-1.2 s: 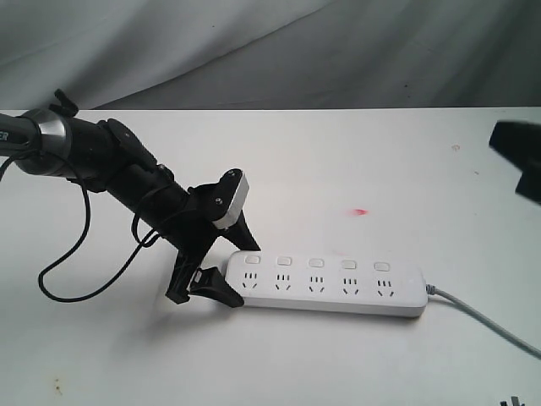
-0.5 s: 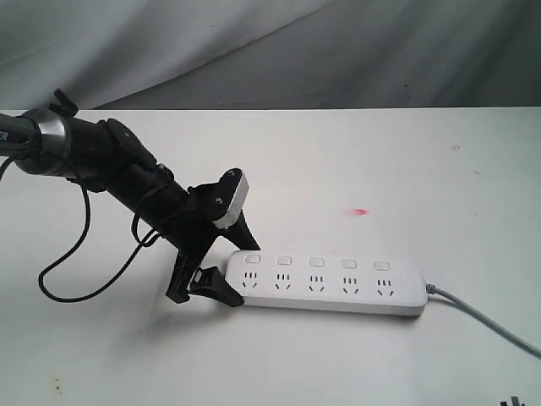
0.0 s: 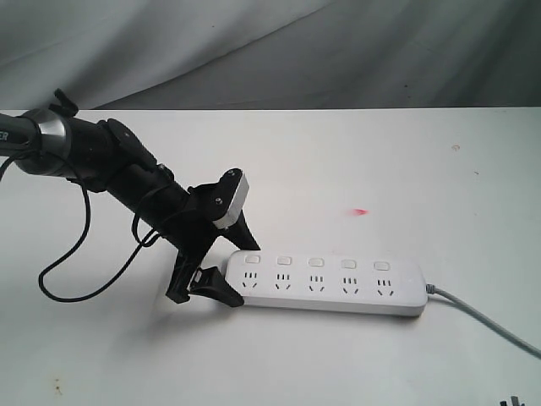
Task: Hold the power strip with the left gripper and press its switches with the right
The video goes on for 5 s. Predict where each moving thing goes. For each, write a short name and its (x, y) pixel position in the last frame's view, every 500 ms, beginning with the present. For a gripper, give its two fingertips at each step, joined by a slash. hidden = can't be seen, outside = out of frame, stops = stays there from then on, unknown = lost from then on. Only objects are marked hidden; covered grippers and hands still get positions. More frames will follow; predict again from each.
robot's left gripper: (258, 255)/(242, 303) (258, 255)/(242, 303) (258, 255)/(242, 303) (258, 255)/(242, 303) (258, 255)/(242, 303) (258, 255)/(242, 303) (258, 255)/(242, 303) (258, 255)/(242, 303) (258, 255)/(242, 303) (257, 256)/(241, 304) (255, 243)/(239, 298)

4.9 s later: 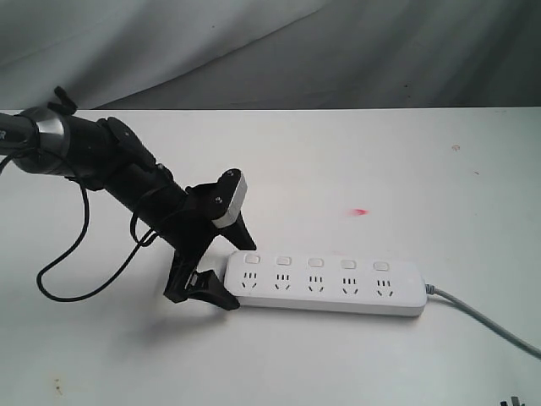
robot's left gripper: (254, 253)/(238, 307) (253, 169)/(249, 226) (221, 114)/(221, 115) (191, 34)/(192, 34) outside outside outside outside outside outside outside

